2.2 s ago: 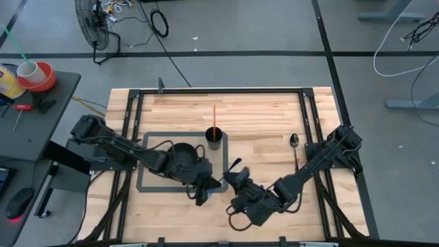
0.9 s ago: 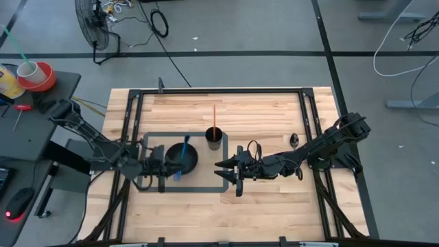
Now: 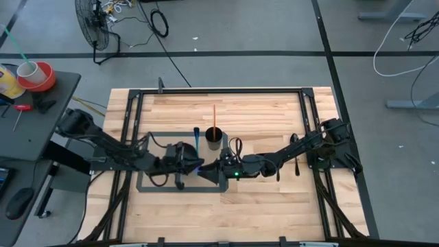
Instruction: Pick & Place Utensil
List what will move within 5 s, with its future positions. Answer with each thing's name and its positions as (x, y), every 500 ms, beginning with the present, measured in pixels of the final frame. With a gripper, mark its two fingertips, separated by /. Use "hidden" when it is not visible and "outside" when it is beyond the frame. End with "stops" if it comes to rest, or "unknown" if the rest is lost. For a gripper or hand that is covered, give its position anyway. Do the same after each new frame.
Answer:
blue metallic fork: (198, 151) (202, 152) (202, 157) (201, 156) (201, 155) (201, 154) (199, 151) (189, 148) (180, 146) stops
robot's left gripper: (205, 161)/(205, 161) (209, 162)/(209, 163) (204, 153)/(204, 161) (201, 137)/(199, 146) (202, 138)/(199, 148) (202, 137)/(201, 142) (202, 136)/(202, 137) (199, 133)/(199, 133) (185, 123)/(185, 123) (182, 124)/(182, 124) (183, 128)/(183, 128)

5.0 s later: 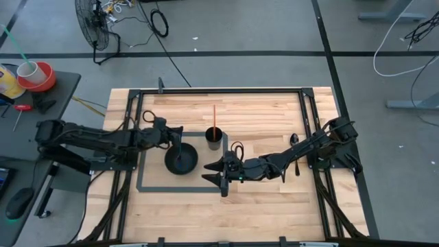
robot's left gripper: (183, 128)/(183, 128) (182, 128)/(183, 128) (183, 129)/(183, 129) (182, 130)/(183, 130) (181, 130)/(183, 131) (181, 131)/(184, 132) (179, 132)/(182, 135) (180, 140)/(181, 143) (181, 154)/(181, 158) (182, 155)/(183, 159) (182, 159)/(183, 163)
robot's right gripper: (202, 176)/(204, 167) (202, 176)/(204, 167) (202, 176)/(204, 167) (202, 176)/(204, 167) (202, 177)/(204, 168) (202, 179)/(204, 170) (208, 181)/(211, 170) (249, 162)/(255, 154) (284, 156)/(292, 152) (294, 157)/(299, 150) (290, 160)/(294, 155)

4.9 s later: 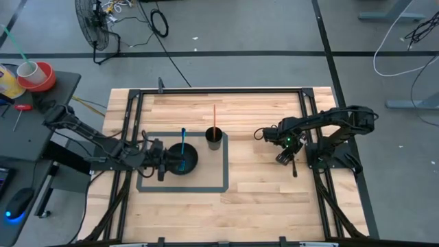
silver spoon: (293, 155) (291, 157) (285, 161) (264, 170) (244, 173) (230, 172) (227, 170) (223, 172) (217, 178) (197, 186) (192, 188)
robot's left gripper: (183, 158)/(183, 162) (182, 159)/(183, 163) (182, 158)/(183, 162) (184, 156)/(185, 159) (197, 161)/(197, 165) (213, 160)/(216, 171) (223, 157)/(228, 168) (223, 156)/(226, 160) (220, 161)/(220, 162) (201, 166)/(201, 167) (192, 162)/(193, 162)
robot's right gripper: (290, 160)/(294, 154) (290, 160)/(291, 158) (286, 162)/(286, 162) (265, 169)/(265, 168) (245, 177)/(245, 177) (229, 177)/(229, 176) (228, 171)/(228, 171) (226, 171)/(227, 170) (227, 181)/(227, 178) (212, 198)/(211, 188) (193, 204)/(191, 199)

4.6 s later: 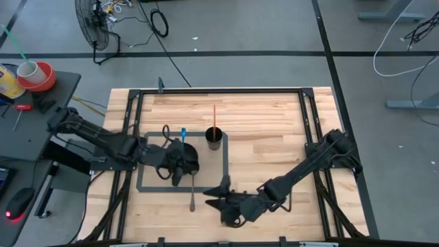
silver spoon: (193, 188) (191, 188) (190, 187) (190, 188) (189, 185) (187, 176) (186, 166) (185, 165) (185, 167) stops
robot's left gripper: (199, 167)/(200, 167) (192, 162)/(193, 162) (196, 163)/(196, 164) (196, 162)/(196, 163) (184, 156)/(186, 161) (169, 140)/(173, 145) stops
robot's right gripper: (206, 201)/(204, 193) (191, 203)/(188, 199) (186, 203)/(184, 201) (185, 204)/(185, 204) (187, 208)/(187, 208) (173, 186)/(173, 186) (171, 170)/(171, 170) (174, 171)/(174, 171) (176, 176)/(176, 175) (178, 179)/(177, 178) (179, 185)/(177, 181)

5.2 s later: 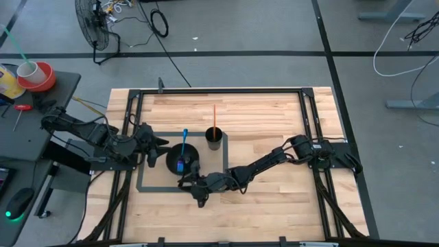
robot's left gripper: (169, 142)/(172, 148) (169, 143)/(172, 149) (172, 153)/(173, 159) (164, 140)/(164, 141) (161, 141)/(161, 141) (158, 140)/(158, 140) (162, 137)/(162, 138) (163, 152)/(163, 152) (162, 159)/(162, 159) (166, 150)/(165, 152) (169, 154)/(169, 157)
robot's right gripper: (179, 188)/(177, 181) (181, 199)/(180, 189) (214, 178)/(214, 177) (262, 159)/(262, 158) (269, 146)/(269, 146) (277, 143)/(277, 143) (274, 143)/(274, 142) (272, 138)/(272, 137) stops

